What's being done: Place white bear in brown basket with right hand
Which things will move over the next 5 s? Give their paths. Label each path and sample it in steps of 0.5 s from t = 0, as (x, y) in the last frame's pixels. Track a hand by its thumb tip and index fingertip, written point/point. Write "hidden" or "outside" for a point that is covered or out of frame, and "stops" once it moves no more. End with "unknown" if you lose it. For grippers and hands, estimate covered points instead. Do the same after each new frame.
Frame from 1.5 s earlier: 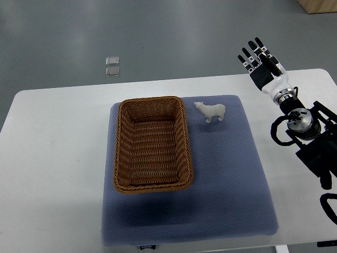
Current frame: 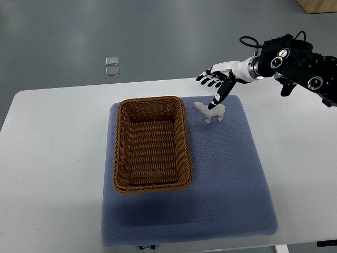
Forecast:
white toy bear: (211, 112) (211, 112) (211, 111) (212, 98) (186, 75) (149, 93) (146, 122) (148, 127) (150, 130) stops
right robot hand: (210, 108)/(197, 80) (207, 121)/(199, 93) (207, 120)/(201, 102) (206, 106)/(202, 97) (181, 84)/(176, 76) (145, 103)/(139, 91) (145, 132)/(137, 112) (150, 141)/(140, 113) (157, 132)/(147, 100) (174, 62)/(178, 32) (229, 48)/(224, 26)

